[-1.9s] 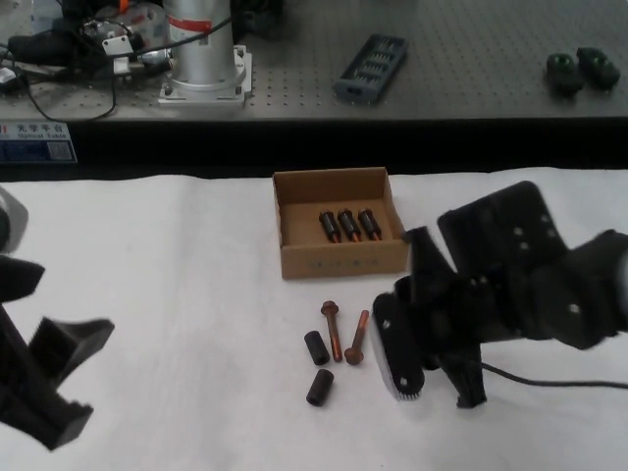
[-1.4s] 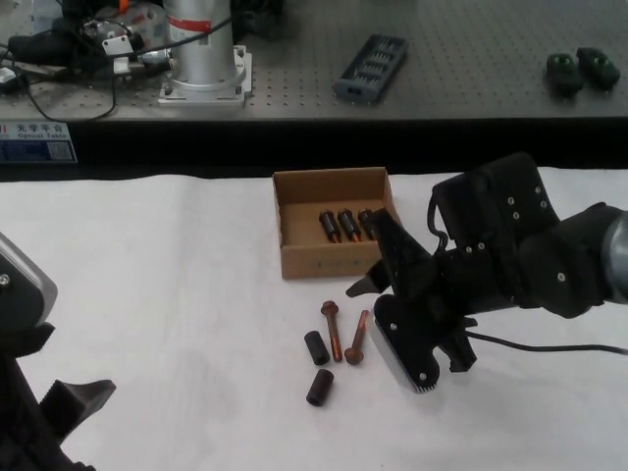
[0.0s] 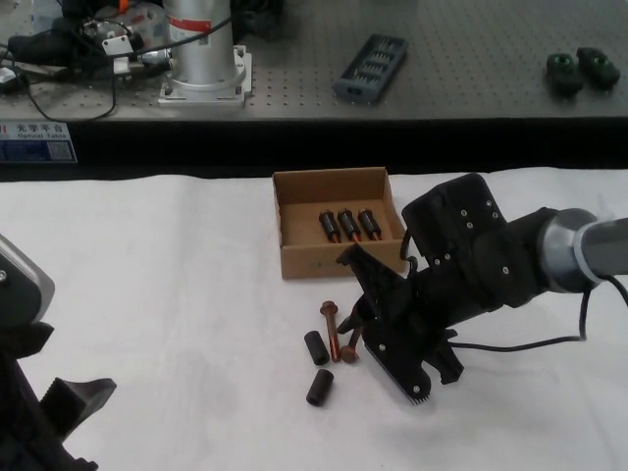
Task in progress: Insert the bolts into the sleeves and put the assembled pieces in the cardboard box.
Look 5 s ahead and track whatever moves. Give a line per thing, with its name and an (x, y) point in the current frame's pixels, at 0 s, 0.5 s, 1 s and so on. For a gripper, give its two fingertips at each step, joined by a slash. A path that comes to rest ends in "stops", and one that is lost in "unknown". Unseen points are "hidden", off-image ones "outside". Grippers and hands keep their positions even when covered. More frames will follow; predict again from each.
copper bolt: (355, 338) (358, 338) (359, 338) (374, 333) (411, 322) (448, 311) (479, 300) (501, 288) (510, 284) (510, 284) (496, 242)
black sleeve: (320, 388) (320, 388) (320, 388) (320, 388) (320, 388) (320, 388) (320, 388) (320, 388) (320, 388) (316, 388) (322, 363)
robot's left gripper: (83, 295)/(52, 351) (82, 297)/(52, 354) (79, 305)/(52, 365) (75, 318)/(49, 380) (77, 319)/(64, 388) (149, 351)/(140, 404) (295, 306)/(285, 349) (327, 352)/(312, 388) (344, 346)/(329, 381) (342, 356)/(333, 378) (335, 380)/(328, 396)
robot's right gripper: (362, 353)/(346, 335) (367, 353)/(357, 341) (364, 349)/(361, 345) (371, 338)/(368, 334) (360, 251)/(361, 246) (427, 285)/(430, 280) (500, 286)/(503, 281) (514, 277)/(517, 271) (514, 277)/(517, 271) (514, 277)/(517, 271) (505, 253)/(508, 248)

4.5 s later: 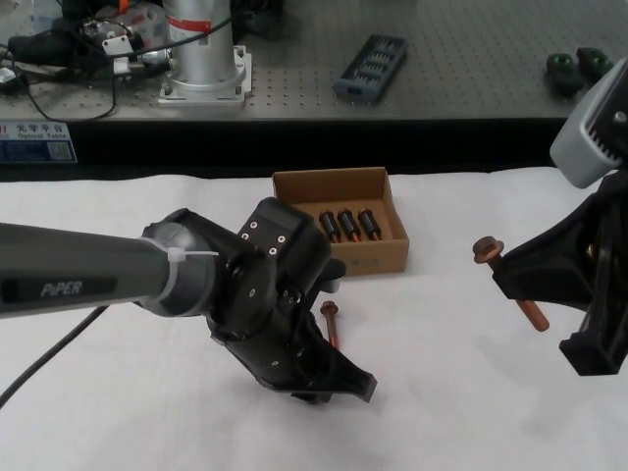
copper bolt: (510, 284) (496, 242) (436, 196) (382, 154) (364, 118) (362, 112) (357, 127) (353, 156) (341, 194) (337, 196) (327, 200)
black sleeve: (316, 388) (322, 363) (337, 309) (348, 238) (348, 197) (347, 181) (347, 175) (349, 188) (342, 179) (339, 183) (330, 187)
robot's left gripper: (342, 356)/(333, 378) (335, 380)/(328, 396) (348, 278)/(341, 298) (345, 207)/(343, 233) (344, 157)/(347, 186) (341, 138)/(346, 167) (339, 127)/(344, 156) (339, 139)/(344, 167) (334, 114)/(340, 143) (318, 114)/(323, 140) (333, 152)/(333, 170)
robot's right gripper: (514, 277)/(517, 271) (505, 253)/(508, 248) (431, 187)/(436, 186) (378, 126)/(382, 128) (374, 97)/(377, 100) (373, 92)/(376, 95) (366, 137)/(370, 139) (349, 155)/(353, 156) (339, 208)/(373, 206) (410, 233)/(441, 225) (497, 268)/(516, 259)

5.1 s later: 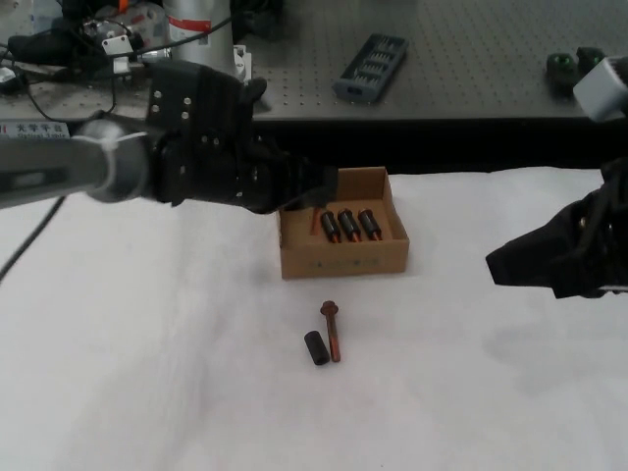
copper bolt: (320, 201) (313, 208) (308, 228) (298, 233) (308, 233) (319, 232) stops
black sleeve: (323, 187) (316, 199) (309, 226) (298, 228) (308, 229) (319, 228) stops
robot's left gripper: (328, 157)/(328, 174) (321, 164)/(321, 178) (317, 170)/(315, 201) (295, 146)/(295, 147) (212, 170)/(212, 171) (134, 275)/(134, 276) (108, 256)/(108, 257) (110, 246)/(110, 247) (111, 238)/(111, 239) (112, 236)/(111, 237) (113, 229)/(112, 231)
robot's right gripper: (501, 267)/(513, 261) (506, 264)/(508, 263) (506, 264)/(508, 263) (515, 287)/(516, 286) (520, 301)/(522, 301) (512, 277)/(514, 277) (397, 314)/(399, 314) (318, 305)/(337, 305) (318, 330)/(337, 329) (321, 316)/(339, 314) (319, 322)/(332, 320)

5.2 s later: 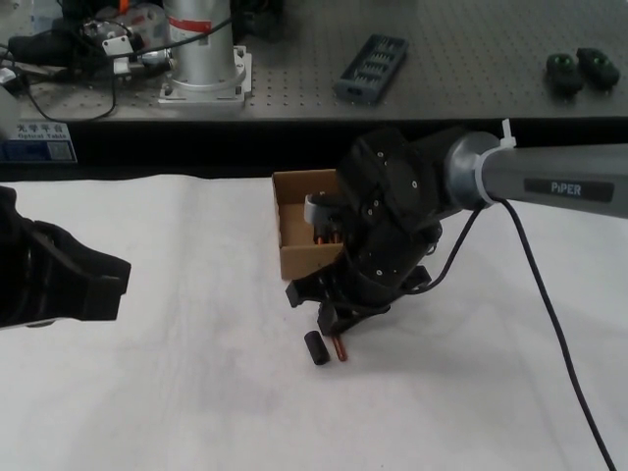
copper bolt: (335, 331) (343, 336) (395, 346) (507, 334) (605, 318) (607, 319) (607, 319) (607, 319) (607, 319) (594, 301) (571, 276)
black sleeve: (317, 348) (317, 348) (317, 348) (317, 348) (317, 348) (317, 348) (318, 348) (320, 347) (316, 348) (319, 331) (326, 310)
robot's left gripper: (113, 227)/(113, 228) (113, 229)/(113, 230) (133, 250)/(133, 251) (260, 267)/(260, 277) (346, 282)/(346, 291) (333, 305)/(333, 315) (328, 302)/(329, 329) (334, 313)/(336, 339) (329, 316)/(333, 339) (341, 331)/(344, 346) (344, 273)/(340, 292)
robot's right gripper: (325, 333)/(338, 331) (330, 333)/(335, 333) (378, 327)/(383, 325) (519, 343)/(524, 341) (604, 313)/(609, 311) (604, 314)/(609, 312) (604, 314)/(609, 312) (604, 314)/(609, 312) (604, 314)/(609, 312) (604, 314)/(609, 312) (565, 261)/(570, 260)

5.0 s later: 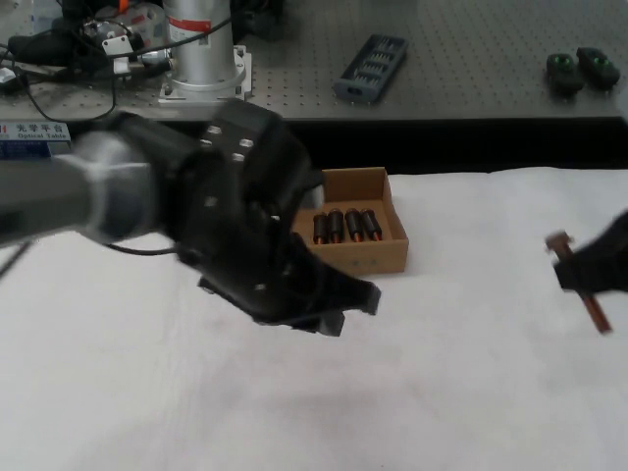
copper bolt: (579, 282) (452, 194) (377, 149) (373, 151) (372, 150) (369, 139) (369, 139) (369, 139) (375, 138) (382, 138) (386, 136)
black sleeve: (324, 312) (357, 276) (372, 242) (374, 227) (375, 226) (362, 222) (366, 225) (370, 212) (372, 206) (373, 203) (372, 201)
robot's left gripper: (345, 277)/(341, 295) (354, 248)/(351, 274) (368, 217)/(368, 246) (371, 197)/(372, 227) (371, 196)/(372, 226) (363, 195)/(364, 223) (363, 195)/(364, 224) (366, 179)/(368, 208) (362, 168)/(365, 196) (357, 159)/(361, 187) (355, 162)/(359, 189)
robot's right gripper: (566, 263)/(572, 261) (439, 165)/(443, 167) (370, 135)/(373, 138) (369, 132)/(372, 135) (368, 132)/(371, 134) (365, 122)/(368, 125) (365, 122)/(367, 125) (364, 121)/(367, 123) (369, 128)/(371, 131) (385, 127)/(388, 129) (387, 130)/(390, 132)

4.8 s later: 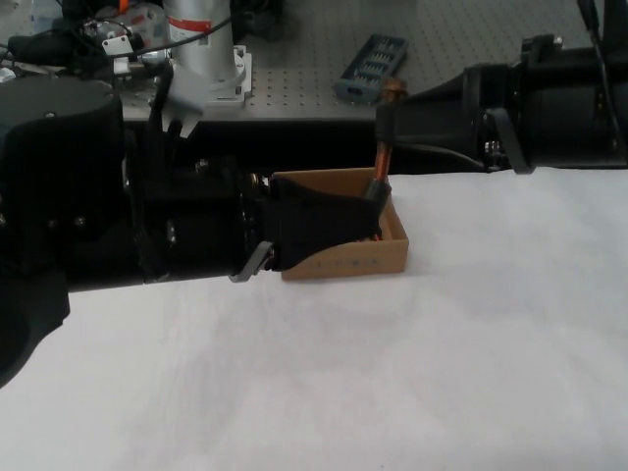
copper bolt: (386, 137) (387, 134) (389, 124) (390, 117) (389, 121) (392, 121) (392, 123) (390, 137) (388, 151) stops
black sleeve: (373, 202) (371, 198) (371, 187) (370, 179) (368, 182) (368, 179) (367, 180) (367, 194) (368, 208) (367, 216) (368, 215)
robot's left gripper: (355, 162)/(359, 190) (353, 160)/(357, 187) (352, 142)/(357, 170) (350, 134)/(355, 162) (348, 138)/(354, 166) (347, 132)/(353, 160) (346, 131)/(352, 158) (346, 137)/(352, 165) (351, 165)/(356, 192) (352, 180)/(356, 207) (354, 177)/(358, 204)
robot's right gripper: (387, 130)/(390, 131) (391, 123)/(395, 124) (393, 117)/(396, 119) (395, 112)/(398, 114) (394, 120)/(397, 122) (397, 122)/(400, 124) (400, 123)/(404, 125) (401, 129)/(405, 131) (395, 140)/(398, 142) (390, 147)/(394, 149) (386, 143)/(390, 145)

